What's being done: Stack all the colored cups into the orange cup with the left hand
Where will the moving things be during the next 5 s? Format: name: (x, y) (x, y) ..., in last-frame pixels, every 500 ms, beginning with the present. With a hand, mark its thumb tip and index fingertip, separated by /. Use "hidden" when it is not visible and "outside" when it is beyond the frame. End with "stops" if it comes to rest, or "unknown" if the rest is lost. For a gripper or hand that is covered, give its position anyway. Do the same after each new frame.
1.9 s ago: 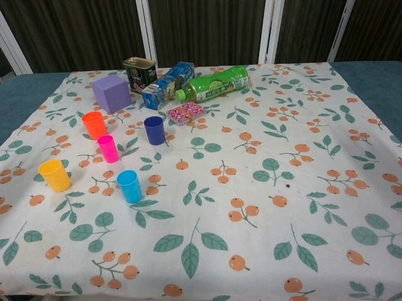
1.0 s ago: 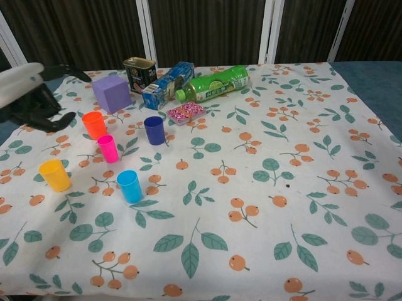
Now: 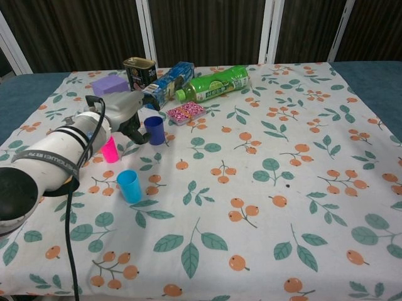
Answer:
dark blue cup: (155, 130) (147, 126) (109, 105) (91, 103) (93, 118) (95, 125) stops
yellow cup: hidden hidden (55, 175) (55, 175) (55, 175) (55, 175) (55, 175) (55, 174) (54, 161) (68, 111) (81, 100)
five-fingered robot hand: (150, 135)/(159, 109) (144, 129)/(148, 112) (105, 108)/(108, 90) (88, 106)/(91, 89) (90, 113)/(95, 83) (87, 124)/(100, 78) (58, 169)/(77, 122) (52, 180)/(68, 153) (50, 166)/(63, 149) (66, 115)/(73, 98) (80, 104)/(85, 87)

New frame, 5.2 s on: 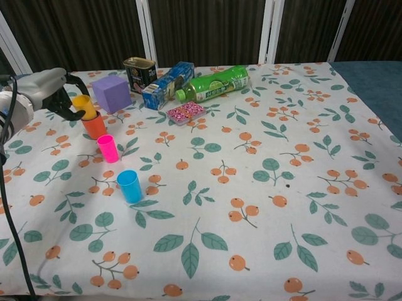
yellow cup: (85, 108) (93, 121) stops
light blue cup: (129, 186) (129, 186) (129, 186) (129, 186) (129, 186) (129, 180) (106, 141) (77, 93) (88, 104) (93, 120) (94, 123)
five-fingered robot hand: (84, 112)/(89, 96) (95, 115)/(100, 79) (106, 152)/(121, 102) (120, 191)/(140, 144) (126, 199)/(143, 167) (126, 191)/(139, 168) (104, 149)/(111, 130) (78, 100)/(79, 80) (89, 107)/(90, 83) (94, 114)/(96, 78) (104, 135)/(112, 98)

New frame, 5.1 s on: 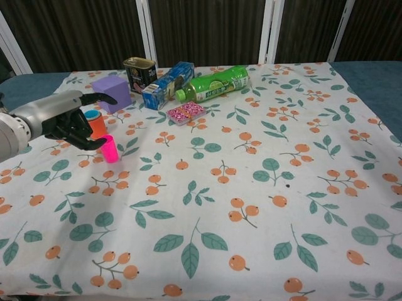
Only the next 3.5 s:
pink cup: (108, 149) (108, 149) (104, 138) (92, 112) (80, 92) (88, 110) (94, 122) (94, 122)
five-fingered robot hand: (106, 140)/(116, 103) (110, 151)/(119, 130) (108, 141)/(114, 127) (95, 114)/(98, 102) (83, 93)/(86, 81) (89, 107)/(90, 88) (90, 112)/(89, 77) outside

